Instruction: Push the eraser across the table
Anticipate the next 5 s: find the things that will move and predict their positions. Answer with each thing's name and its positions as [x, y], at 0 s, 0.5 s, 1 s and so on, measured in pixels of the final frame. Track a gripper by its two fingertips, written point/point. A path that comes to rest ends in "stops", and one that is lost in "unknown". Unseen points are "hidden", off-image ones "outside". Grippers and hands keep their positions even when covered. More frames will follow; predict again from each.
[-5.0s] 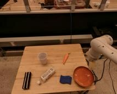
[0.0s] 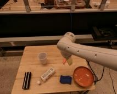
robot's right gripper: [69, 63]/[61, 52] [66, 62]/[56, 52] [62, 62]/[52, 53] [60, 62]/[49, 53] [57, 63]/[46, 54] [53, 64]/[41, 57] [50, 66]/[38, 59] [47, 66]/[39, 62] [44, 66]/[38, 64] [40, 67]/[38, 67] [37, 69]/[36, 69]

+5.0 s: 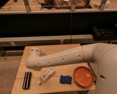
robot's right gripper: [37, 69]/[36, 69] [35, 70]/[34, 70] [33, 71]/[32, 71] [32, 72]/[31, 72] [32, 73]/[30, 73] [31, 74]/[30, 74] [31, 74]/[29, 74] [29, 75]/[28, 75] [30, 75]/[28, 75] stops

